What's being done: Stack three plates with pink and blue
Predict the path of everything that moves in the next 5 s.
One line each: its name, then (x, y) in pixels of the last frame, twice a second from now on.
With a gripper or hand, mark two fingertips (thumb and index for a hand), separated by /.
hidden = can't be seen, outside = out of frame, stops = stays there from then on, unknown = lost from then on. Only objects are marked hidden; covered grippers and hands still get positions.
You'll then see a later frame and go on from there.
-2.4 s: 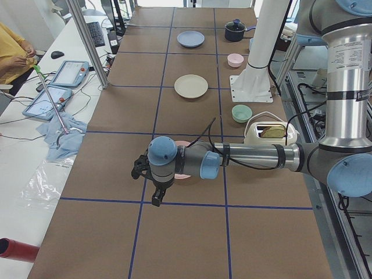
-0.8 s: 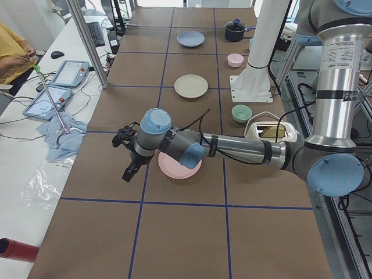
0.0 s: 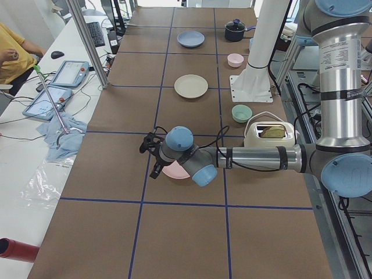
pink plate: (180, 159) (180, 158) (180, 158) (180, 158) (182, 147) (180, 129) (173, 98) (183, 85) (187, 83) (189, 84) (191, 85)
left gripper: (152, 178)/(155, 175) (160, 180)/(162, 176) (168, 182)/(170, 178) (177, 184)/(177, 180) (177, 172)/(178, 168) (174, 152)/(176, 149) (171, 117)/(172, 114) (181, 100)/(183, 97) (179, 99)/(181, 97) (173, 104)/(175, 101) (168, 107)/(171, 104)

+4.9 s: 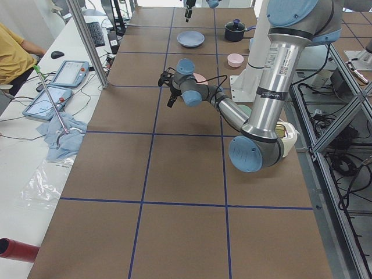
blue plate: (191, 39) (191, 39) (192, 39) (191, 40) (186, 45) (187, 58) (188, 71) (189, 78) (190, 82) stops
left gripper: (169, 107)/(171, 104) (168, 108)/(170, 105) (168, 108)/(170, 105) (166, 109)/(168, 106) (158, 113)/(161, 111) (144, 130)/(146, 127) (130, 147)/(132, 144) (127, 160)/(129, 157) (131, 172)/(133, 168) (139, 187)/(142, 183) (156, 208)/(158, 204)
right gripper: (187, 22)/(187, 20) (189, 26)/(189, 24) (190, 29)/(191, 27) (190, 32)/(190, 31) (184, 35)/(185, 33) (186, 47)/(187, 45) (188, 59)/(189, 57) (186, 62)/(187, 60) (181, 58)/(182, 56) (177, 47)/(178, 45) (174, 24)/(175, 22)

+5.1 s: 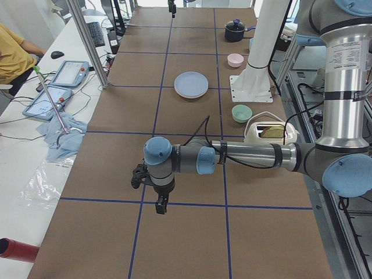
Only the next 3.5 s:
left gripper: (160, 214)/(162, 209) (160, 208)/(162, 204) stops
hand on the left: outside outside (2, 48)/(4, 52) (1, 49)/(2, 53) (10, 46)/(13, 49) (12, 46)/(16, 49) stops

